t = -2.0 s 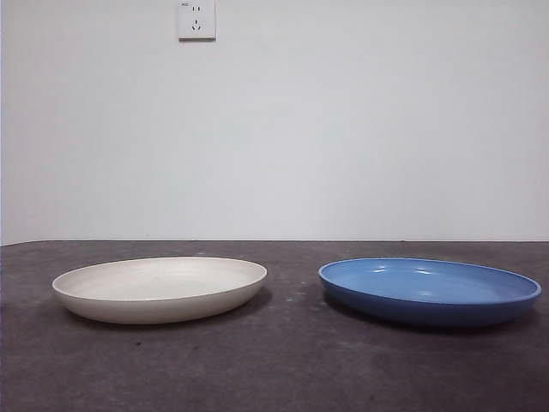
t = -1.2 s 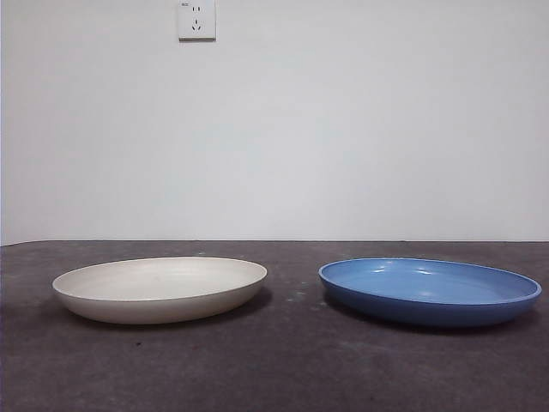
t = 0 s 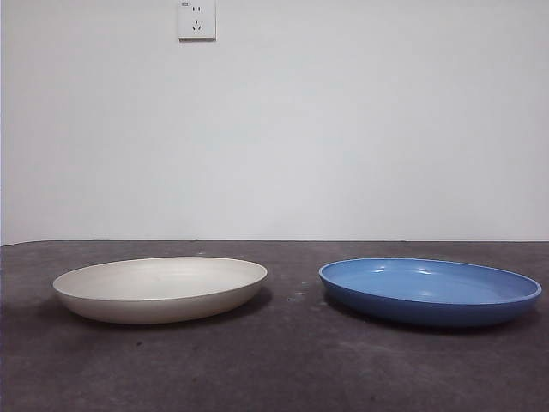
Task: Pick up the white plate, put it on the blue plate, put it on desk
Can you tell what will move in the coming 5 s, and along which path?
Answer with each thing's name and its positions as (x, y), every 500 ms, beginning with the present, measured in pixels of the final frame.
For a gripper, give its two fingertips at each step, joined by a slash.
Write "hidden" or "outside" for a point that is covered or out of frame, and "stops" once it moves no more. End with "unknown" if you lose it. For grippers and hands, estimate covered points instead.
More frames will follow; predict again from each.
white plate: (160, 290) (160, 290) (160, 290) (160, 290) (160, 290) (160, 290) (160, 290) (161, 291) (163, 277) (204, 198) (296, 153)
left gripper: outside (1, 74)/(46, 33) (26, 141)/(95, 106) (55, 207)/(126, 182) (64, 260)/(134, 239) (68, 279)/(135, 260) (74, 280)/(122, 271) (66, 289)/(83, 286) (78, 274)/(85, 273) (120, 196)/(126, 196) (205, 153)/(212, 152)

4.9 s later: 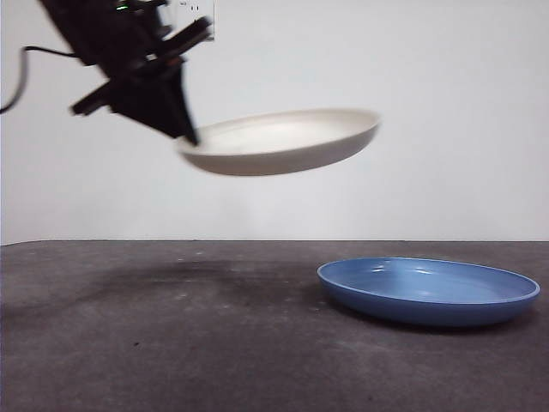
white plate: (279, 142) (361, 193) (426, 252) (426, 274) stops
left gripper: (190, 144)/(196, 143) (265, 188)/(271, 187) (322, 239)/(330, 237) (308, 260)/(355, 249) (301, 165)/(354, 144) outside (131, 17)/(178, 0) (121, 22)/(166, 0) (115, 25)/(159, 0) stops
right gripper: outside outside outside outside outside outside outside outside (510, 127)/(547, 148) (489, 222)/(547, 242) (482, 264)/(539, 280)

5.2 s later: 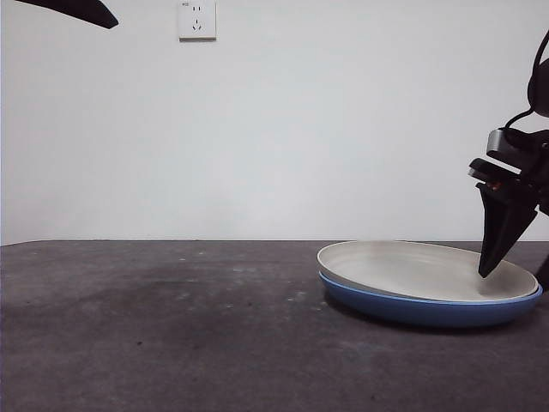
white plate: (426, 278) (420, 276) (415, 235) (379, 188) (317, 201) (280, 245) (278, 270) (280, 275) stops
blue plate: (430, 292) (424, 290) (417, 248) (381, 201) (318, 213) (282, 258) (280, 283) (281, 288) stops
right gripper: (483, 276)/(534, 290) (510, 283)/(520, 285) (500, 241)/(510, 243) (465, 200)/(474, 201) (404, 211)/(412, 214) (367, 252)/(376, 254) (362, 269)/(375, 273) (348, 261)/(387, 279) (363, 171)/(405, 191) (423, 62)/(467, 94) (488, 5)/(523, 53)

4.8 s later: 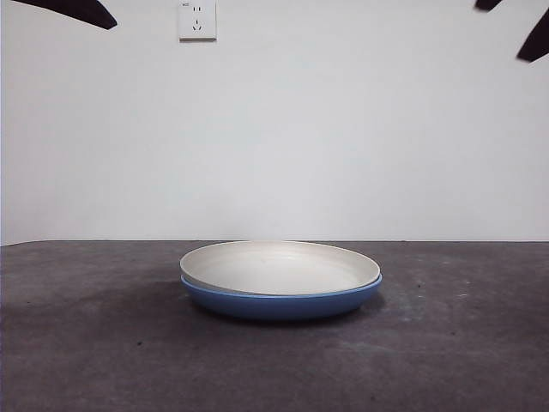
right gripper: (478, 8)/(521, 58) (506, 0)/(526, 43) (502, 9)/(511, 24) (498, 11)/(504, 19) stops

